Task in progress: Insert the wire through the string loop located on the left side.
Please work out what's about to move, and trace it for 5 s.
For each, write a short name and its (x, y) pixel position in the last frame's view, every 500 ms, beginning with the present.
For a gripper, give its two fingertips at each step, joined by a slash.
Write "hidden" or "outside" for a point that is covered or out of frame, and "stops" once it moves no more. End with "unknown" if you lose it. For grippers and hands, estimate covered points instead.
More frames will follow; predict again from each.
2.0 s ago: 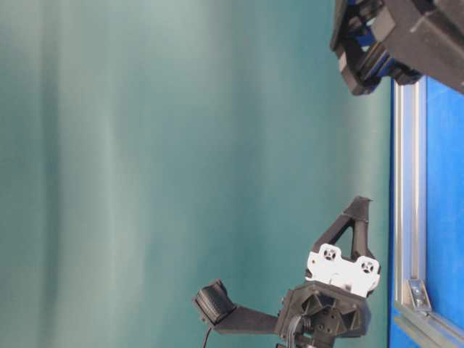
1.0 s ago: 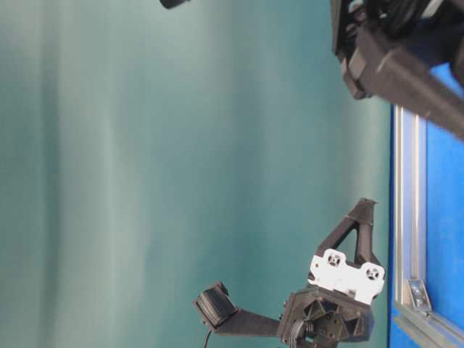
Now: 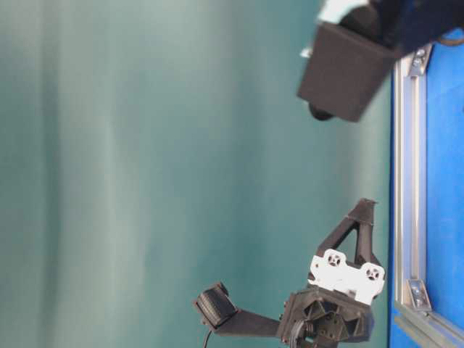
black wire with USB plug: (454, 41) hidden hidden hidden hidden hidden hidden hidden (463, 276) (462, 274) (455, 278)

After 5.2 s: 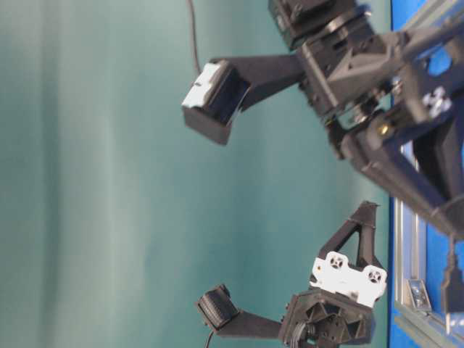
black wire with USB plug: (452, 279) (458, 297) (461, 308) (461, 308) (461, 308) hidden hidden hidden hidden hidden hidden
left gripper: (373, 203)/(369, 202) (373, 203)/(369, 202) (373, 203)/(369, 202) (373, 203)/(369, 202) (373, 203)/(369, 202) (373, 203)/(369, 202) (373, 203)/(369, 202) (374, 208)/(370, 207) (379, 236)/(375, 234) (395, 315)/(389, 313) (400, 343)/(394, 340)
right gripper: (458, 235)/(450, 236) (461, 248)/(457, 251) (463, 257)/(462, 261) (463, 257)/(462, 261) (463, 257)/(462, 261) outside outside outside outside outside outside

